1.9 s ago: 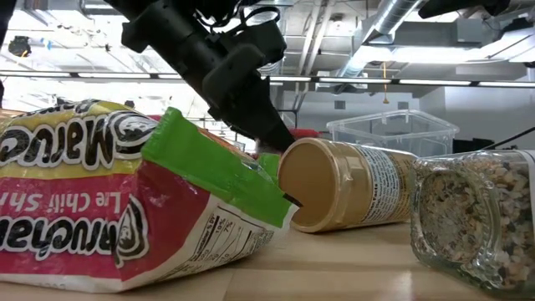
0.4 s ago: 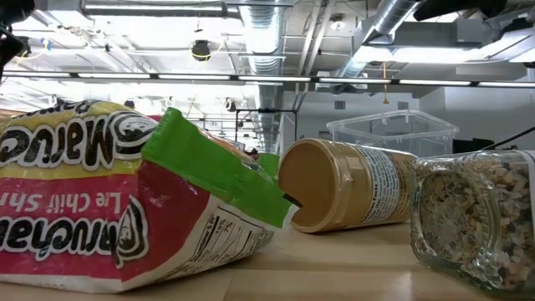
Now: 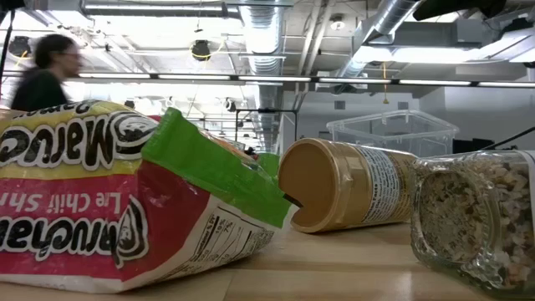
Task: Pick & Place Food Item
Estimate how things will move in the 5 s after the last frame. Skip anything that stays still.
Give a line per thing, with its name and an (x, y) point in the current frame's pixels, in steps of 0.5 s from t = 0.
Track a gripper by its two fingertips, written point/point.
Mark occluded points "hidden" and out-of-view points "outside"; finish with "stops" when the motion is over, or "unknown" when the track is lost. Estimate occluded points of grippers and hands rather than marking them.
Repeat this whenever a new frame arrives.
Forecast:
robot's left gripper: outside outside outside outside outside (15, 61)/(13, 61) outside outside outside outside (202, 32)/outside

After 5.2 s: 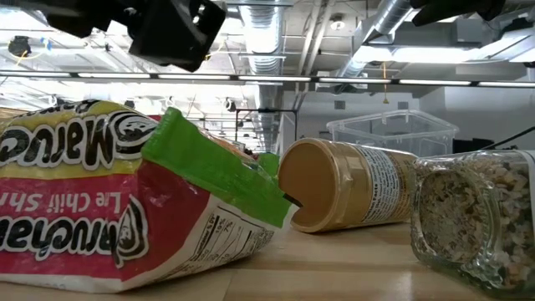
lime chili shrimp ramen packet: (121, 196) (135, 198) (140, 114) (152, 26) (202, 9) (274, 7) (308, 14) (306, 5) (311, 7) (313, 11) (302, 8)
robot's left gripper: (189, 39)/outside (196, 133)/(124, 117) (134, 115)/(133, 115) outside outside outside outside outside outside outside outside
robot's right gripper: (412, 6)/(414, 22) (412, 5)/(414, 21) (412, 5)/(414, 21) (412, 5)/(414, 21) outside outside outside outside outside outside outside

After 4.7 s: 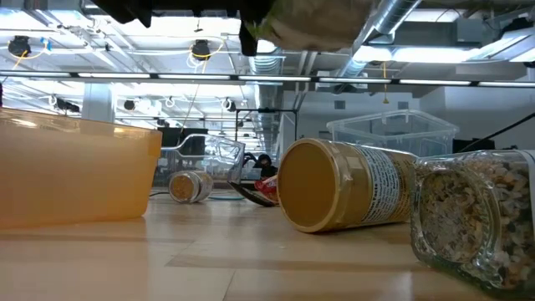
lime chili shrimp ramen packet: (314, 13) (298, 6) hidden hidden hidden hidden hidden (335, 27) (353, 84) (372, 116) (391, 147)
robot's right gripper: outside outside outside outside outside outside outside outside (378, 66)/(378, 66) (388, 93)/(388, 93) (393, 123)/(393, 123)

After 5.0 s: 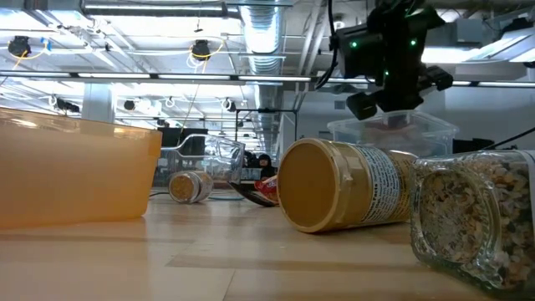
red and orange ramen packet: hidden hidden hidden hidden hidden hidden hidden hidden hidden (426, 114) (395, 96)
robot's right gripper: (393, 123)/(393, 123) (373, 121)/(388, 117) (360, 74)/(377, 73) (398, 3)/(400, 16) (406, 18)/(405, 31) (418, 134)/(417, 130) (416, 134)/(426, 131) (436, 181)/(446, 177) (441, 177)/(442, 177) (432, 120)/(432, 120) (387, 53)/(387, 53)

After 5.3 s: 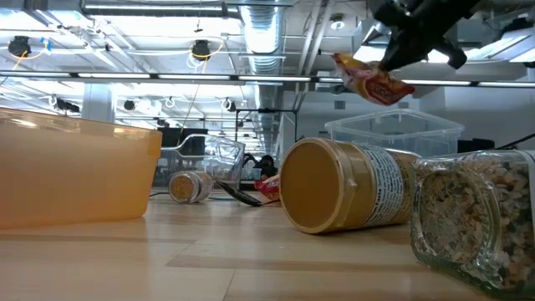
red and orange ramen packet: (372, 82) (389, 92) (406, 119) (416, 143) hidden hidden hidden hidden hidden hidden hidden
robot's left gripper: outside outside outside outside outside outside outside outside outside (299, 118)/(303, 122) (315, 152)/(317, 162)
robot's right gripper: (379, 71)/(379, 71) (393, 82)/(393, 82) (409, 107)/(409, 107) (410, 137)/(410, 137) (411, 138)/(416, 137) (392, 97)/(404, 100) (389, 27)/(395, 40) (385, 24)/(391, 36) stops

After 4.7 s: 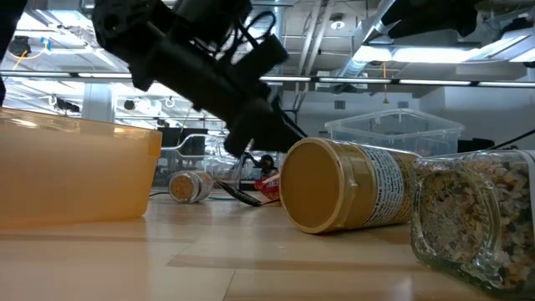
roast beef ramen packet: (293, 190) (293, 190) (293, 190) (293, 189) (304, 165) (321, 112) (293, 74) (272, 43) (272, 42) (273, 40) (277, 46)
robot's left gripper: (310, 142)/(312, 150) (317, 150)/(318, 161) (314, 168)/(314, 180) (313, 172)/(313, 175) (320, 156)/(320, 156) (306, 52)/(306, 52) outside outside outside outside outside
robot's right gripper: (383, 22)/(389, 34) (383, 23)/(389, 35) (383, 23)/(389, 35) (383, 23)/(389, 35) (383, 23)/(389, 34) (375, 15)/(378, 24) outside/(343, 3) (315, 3)/(318, 6) outside/(307, 3) outside/(305, 1) outside

